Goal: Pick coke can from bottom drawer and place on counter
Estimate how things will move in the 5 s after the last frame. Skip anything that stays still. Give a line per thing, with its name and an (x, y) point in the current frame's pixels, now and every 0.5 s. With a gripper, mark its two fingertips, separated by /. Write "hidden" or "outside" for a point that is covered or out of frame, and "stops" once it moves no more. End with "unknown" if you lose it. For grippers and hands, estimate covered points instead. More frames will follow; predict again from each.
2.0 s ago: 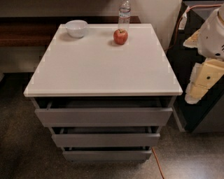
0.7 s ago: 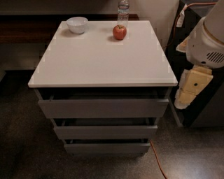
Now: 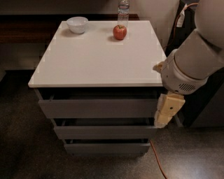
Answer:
robot gripper: (154, 68)/(158, 126) (141, 81)/(148, 136) (131, 93)/(140, 145) (124, 105)/(133, 154) (123, 108)/(132, 158) (122, 110)/(131, 159) (120, 118)/(129, 164) (119, 125)/(129, 168) (119, 128)/(130, 169) (119, 132)/(131, 170) (120, 135)/(131, 172)

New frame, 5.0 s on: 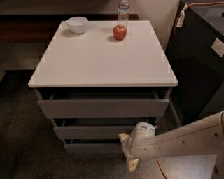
robot gripper: (120, 135)/(131, 172) (120, 139)/(131, 175) (122, 142)/(132, 176) (124, 143)/(133, 177) (123, 144)/(131, 176) (123, 144)/(131, 175) (125, 143)/(132, 174) (126, 142)/(133, 172) (128, 141)/(134, 169) (129, 140)/(134, 167) (129, 141)/(132, 160)

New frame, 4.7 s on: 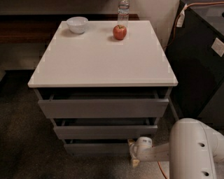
red coke can: hidden hidden hidden hidden hidden hidden hidden (128, 136) (128, 138) (128, 140) (128, 143)
grey drawer: (107, 146) (107, 146) (107, 147) (107, 148) (107, 149) (107, 150) (107, 151) (107, 152) (107, 153) (107, 154) (107, 156)
robot gripper: (129, 140)/(134, 166) (129, 142)/(131, 157) (128, 144)/(130, 154) (128, 145)/(130, 154) (128, 146)/(130, 155) (127, 148)/(129, 156) (127, 149)/(128, 158) (125, 152)/(127, 160) (124, 155)/(125, 162) (123, 157)/(125, 165) (123, 160)/(125, 169)

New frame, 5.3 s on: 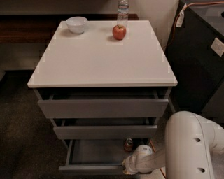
robot gripper: (123, 163)/(124, 171) (122, 165)/(123, 178) (122, 164)/(125, 178) (123, 160)/(126, 178) (125, 155)/(127, 178) (130, 152)/(127, 178) (134, 148)/(126, 178) (136, 145)/(126, 173) (138, 142)/(125, 168) (138, 141)/(123, 165) (136, 140)/(121, 163)

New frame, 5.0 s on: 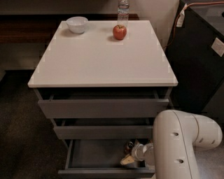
red coke can: (129, 148) (129, 148) (129, 148) (127, 149) (126, 149) (121, 151) (118, 154) (115, 155) (113, 155) (111, 154) (110, 153)
robot gripper: (136, 140)/(121, 163) (137, 140)/(121, 162) (136, 140)/(121, 161) (130, 143)/(122, 154) (128, 142)/(122, 153) (124, 144)/(118, 155) (120, 146)/(114, 158) (117, 147)/(111, 161) (114, 146)/(110, 161) (111, 145)/(109, 161) (109, 143)/(108, 160)

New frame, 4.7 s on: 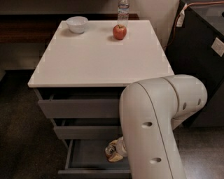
red coke can: (111, 153) (110, 153) (109, 152) (108, 153) (106, 152) (102, 149) (101, 146) (101, 143) (101, 139) (100, 139) (97, 137)
robot gripper: (110, 144)/(109, 160) (108, 143)/(108, 160) (107, 143)/(107, 160) (106, 143)/(107, 161) (104, 143)/(104, 161) (100, 139)/(101, 158) (99, 135)/(100, 155) (99, 131)/(100, 151) (98, 128)/(100, 148) (97, 128)/(99, 148) (94, 125)/(97, 146)

